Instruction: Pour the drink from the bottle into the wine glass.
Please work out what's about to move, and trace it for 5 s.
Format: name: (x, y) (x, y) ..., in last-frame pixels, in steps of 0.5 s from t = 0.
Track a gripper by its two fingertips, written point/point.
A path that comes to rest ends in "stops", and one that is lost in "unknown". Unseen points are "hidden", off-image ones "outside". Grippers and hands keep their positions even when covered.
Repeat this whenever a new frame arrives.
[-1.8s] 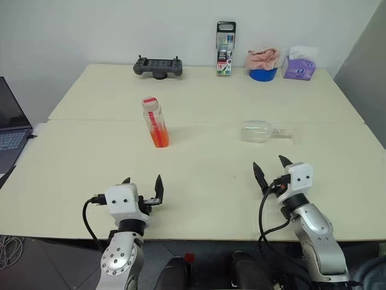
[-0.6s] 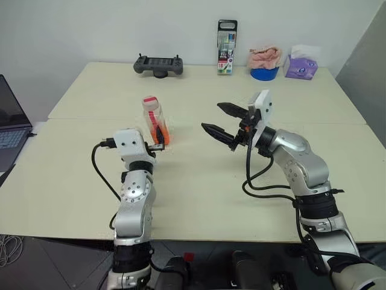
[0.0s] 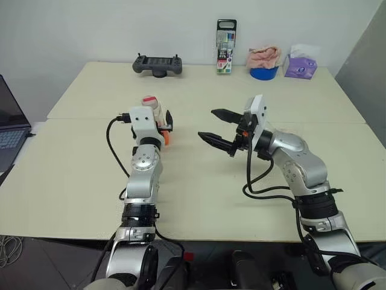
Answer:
clear bottle of orange drink: (156, 123) (155, 123) (154, 120) (197, 151) (207, 158) (222, 168) (227, 170) (225, 164) (223, 159) (226, 160) (227, 159)
bottle cap with red stripe: (150, 103) (148, 101) (148, 98) (195, 129) (207, 135) (224, 145) (230, 147) (226, 141) (225, 136) (228, 138) (229, 137)
left gripper: (142, 112)/(168, 110) (144, 111)/(160, 108) (142, 109)/(160, 105) (189, 134)/(206, 146) (202, 140)/(218, 151) (219, 149)/(236, 164) (225, 151)/(242, 166) (221, 146)/(238, 161) (218, 140)/(235, 155) (222, 142)/(239, 156) (224, 141)/(241, 154)
right gripper: (198, 133)/(210, 111) (197, 137)/(210, 116) (203, 139)/(215, 116) (198, 145)/(212, 120) (195, 142)/(207, 122) (217, 154)/(217, 135) (221, 164)/(220, 139) (215, 157)/(222, 130) (210, 146)/(226, 125) (215, 145)/(225, 128) (219, 144)/(221, 127)

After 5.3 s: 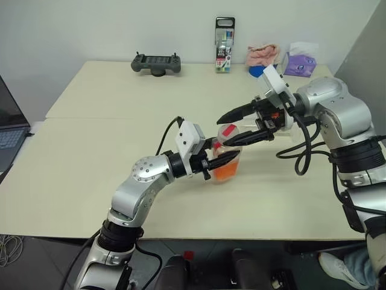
right gripper: (223, 144)/(217, 123) (228, 140)/(225, 106) (220, 140)/(238, 113) (213, 133)/(239, 118) (214, 135)/(227, 124) (220, 139)/(222, 122) (219, 140)/(213, 117) (220, 142)/(219, 113) (212, 136)/(220, 109) (212, 132)/(223, 106) (221, 136)/(232, 111)

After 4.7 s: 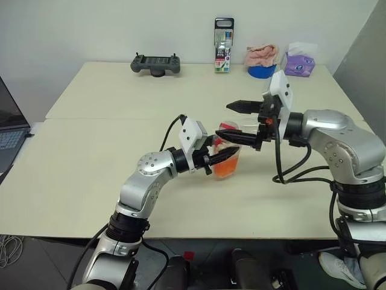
clear bottle of orange drink: (227, 152) (226, 152) (226, 152) (228, 150) (229, 149) (224, 149) (215, 143) (181, 128) (149, 123) (140, 127) (139, 127)
bottle cap with red stripe: (229, 129) (228, 130) (228, 131) (231, 127) (247, 120) (278, 139) (288, 155) hidden hidden hidden hidden
left gripper: (223, 134)/(240, 147) (222, 135)/(239, 148) (222, 135)/(239, 148) (223, 132)/(241, 146) (224, 132)/(242, 146) (219, 132)/(237, 145) (209, 127)/(228, 139) (173, 112)/(192, 120) (139, 108)/(157, 112) (125, 118)/(149, 122) (142, 141)/(168, 148)
right gripper: (215, 132)/(226, 106) (226, 139)/(236, 114) (221, 139)/(230, 118) (223, 133)/(232, 116) (238, 124)/(249, 111) (268, 141)/(282, 133) (275, 158)/(294, 150) (261, 156)/(278, 140) (210, 147)/(225, 124) (186, 146)/(200, 121) (222, 143)/(236, 120)

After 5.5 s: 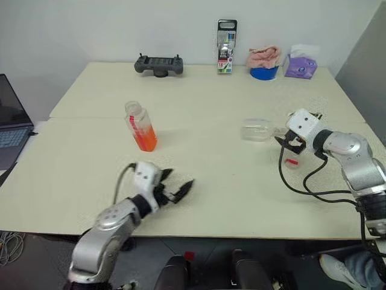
clear wine glass: (269, 131) (268, 130) (263, 124) (236, 119) (215, 126) (215, 135) stops
left gripper: (174, 169)/(195, 179) (199, 160)/(217, 177) (194, 158)/(213, 174) (179, 157)/(200, 172) (170, 157)/(192, 171) (167, 157)/(189, 170) (154, 156)/(178, 166) (124, 152)/(151, 159) (109, 142)/(138, 146) (114, 129)/(143, 132) (120, 117)/(148, 119)
right gripper: (274, 137)/(289, 117) (274, 138)/(280, 119) (270, 134)/(275, 122) (237, 132)/(243, 127) (209, 139)/(216, 137) (207, 152)/(216, 148) (210, 161)/(223, 149) (239, 138)/(250, 115) (260, 118)/(266, 88) (257, 120)/(262, 90) (254, 124)/(258, 94)

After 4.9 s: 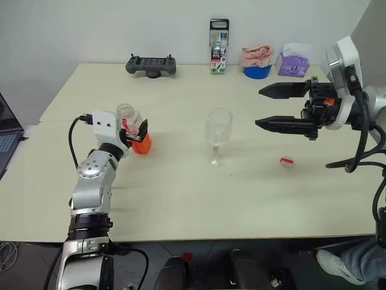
clear bottle of orange drink: (134, 129) (138, 123) (143, 116) (170, 98) (195, 92) (199, 91) (199, 89) (200, 87) stops
left gripper: (119, 118)/(147, 119) (126, 109)/(151, 111) (134, 100)/(154, 102) (173, 81)/(187, 92) (208, 75)/(215, 96) (218, 78)/(215, 103) (220, 79)/(214, 103) (221, 79)/(213, 102) (223, 78)/(214, 102) (224, 81)/(215, 105) (224, 81)/(214, 105)
right gripper: (255, 122)/(258, 92) (255, 128)/(262, 100) (257, 132)/(267, 105) (254, 150)/(264, 125) (248, 154)/(262, 130) (247, 155)/(261, 130) (247, 154)/(261, 130) (247, 153)/(262, 129) (247, 149)/(262, 125) (246, 145)/(263, 121) (245, 144)/(262, 121)

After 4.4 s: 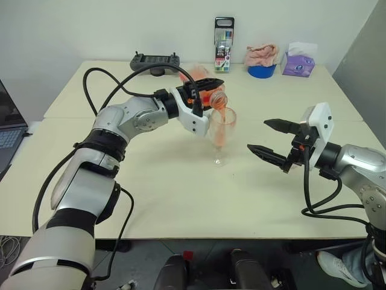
clear bottle of orange drink: (203, 87) (202, 87) (202, 87) (202, 87) (202, 86) (200, 83) (192, 85) (152, 98) (132, 113) (131, 121) (129, 129)
left gripper: (224, 81)/(215, 105) (224, 81)/(214, 105) (223, 81)/(214, 105) (223, 82)/(214, 105) (223, 81)/(214, 104) (222, 77)/(213, 101) (209, 76)/(206, 97) (148, 83)/(162, 90) (117, 97)/(140, 97) (111, 107)/(139, 106) (105, 117)/(138, 116)
right gripper: (247, 145)/(264, 121) (246, 144)/(263, 121) (245, 143)/(262, 120) (243, 143)/(260, 120) (242, 143)/(259, 120) (242, 143)/(259, 120) (240, 140)/(256, 116) (226, 128)/(240, 101) (212, 129)/(224, 100) stops

